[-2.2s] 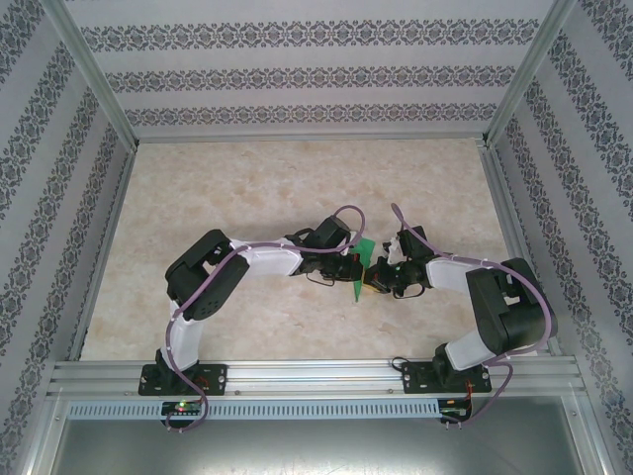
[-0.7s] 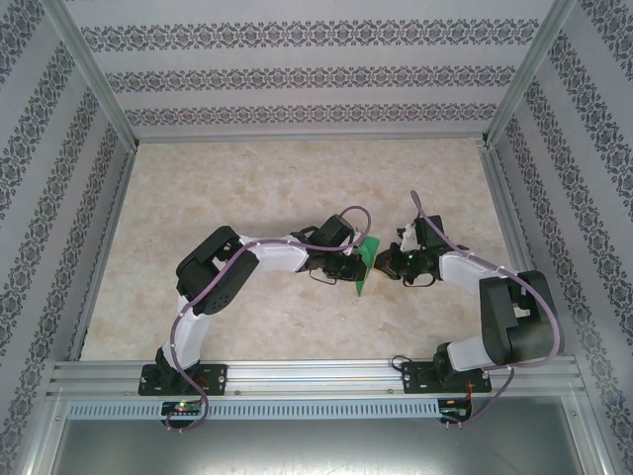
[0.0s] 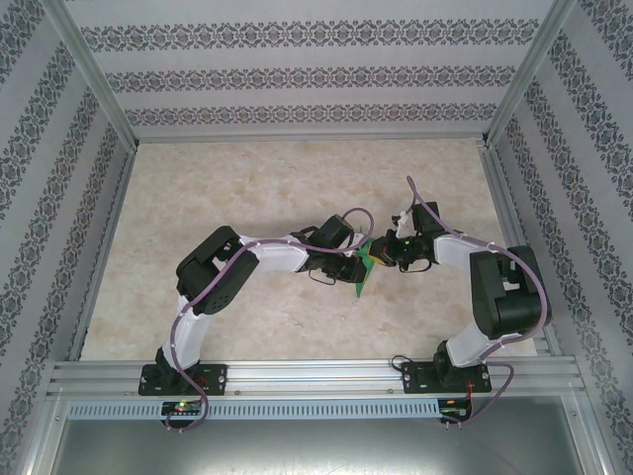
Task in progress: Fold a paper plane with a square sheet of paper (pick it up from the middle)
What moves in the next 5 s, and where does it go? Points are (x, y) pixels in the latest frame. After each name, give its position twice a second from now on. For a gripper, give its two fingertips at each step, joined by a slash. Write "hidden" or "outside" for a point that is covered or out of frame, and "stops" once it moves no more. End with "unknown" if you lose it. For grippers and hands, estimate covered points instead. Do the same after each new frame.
robot's left gripper: (362, 278)/(364, 279) (362, 280)/(364, 281) (362, 280)/(365, 281) (361, 268)/(365, 269) (367, 284)/(370, 285) (363, 290)/(366, 290) (362, 293)/(365, 294) (364, 297)/(366, 297) (364, 295)/(367, 296) (356, 289)/(359, 290) (358, 294)/(360, 294)

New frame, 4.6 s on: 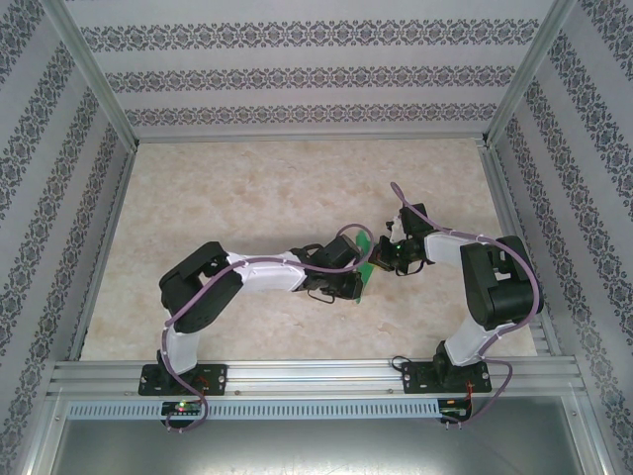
robot's left gripper: (355, 291)/(358, 292) (358, 294)/(360, 294) (360, 293)/(363, 294) (362, 285)/(365, 285) (360, 260)/(363, 260) (359, 260)/(362, 261) (360, 262)/(363, 262) (362, 261)/(364, 261) (362, 260)/(365, 261) (363, 259)/(366, 259) (368, 255)/(371, 255)
robot's right gripper: (370, 262)/(370, 262) (370, 262)/(370, 262) (370, 261)/(370, 262) (370, 261)/(370, 262) (370, 261)/(370, 262) (370, 261)/(370, 261) (370, 260)/(372, 262) (364, 273)/(366, 275) (361, 284)/(363, 285) stops

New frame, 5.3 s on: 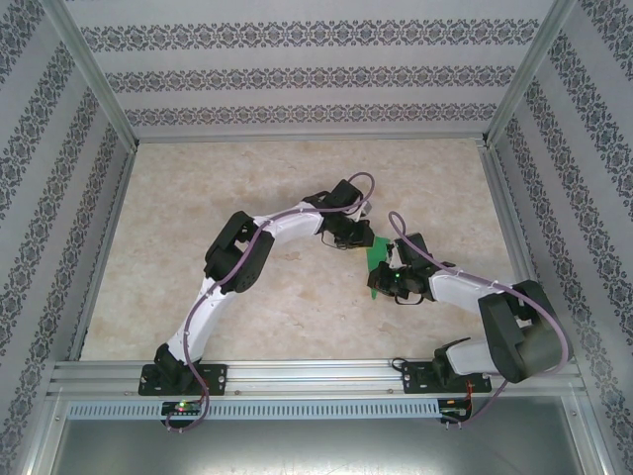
green folded paper plane: (377, 259) (379, 262) (380, 269) (380, 271) (380, 274) (380, 276) (379, 278) (377, 278) (376, 277) (373, 278) (368, 278)
robot's left gripper: (368, 245)/(370, 245) (368, 228)/(370, 228) (363, 223)/(368, 222) (351, 218)/(363, 219) (366, 273)/(380, 275) (370, 279)/(382, 282) (367, 283)/(369, 283) (366, 282)/(367, 282) (365, 281)/(366, 281) (363, 280)/(364, 280) (357, 283)/(359, 283)
robot's right gripper: (369, 284)/(370, 285) (371, 290)/(372, 291) (371, 295)/(375, 297) (384, 267)/(394, 273) (395, 264)/(406, 273) (398, 262)/(410, 271) (390, 266)/(400, 274) (380, 278)/(390, 285) (375, 283)/(384, 289) (369, 286)/(376, 290) (365, 289)/(368, 290)

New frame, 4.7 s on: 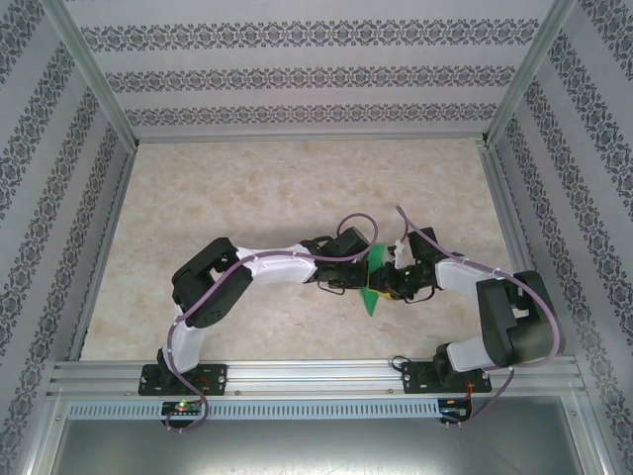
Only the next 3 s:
green folded paper plane: (372, 278) (366, 278) (352, 274) (331, 276) (323, 275) stops
robot's left gripper: (362, 282)/(363, 282) (356, 281)/(358, 281) (335, 272)/(344, 271) (288, 274)/(300, 271) (282, 281)/(295, 279) (269, 263)/(291, 262) (210, 243)/(247, 245)
robot's right gripper: (367, 287)/(373, 291) (365, 288)/(366, 288) (356, 285)/(356, 285) (335, 287)/(339, 286) (327, 287)/(332, 286) (329, 273)/(342, 270) (363, 241)/(389, 237)

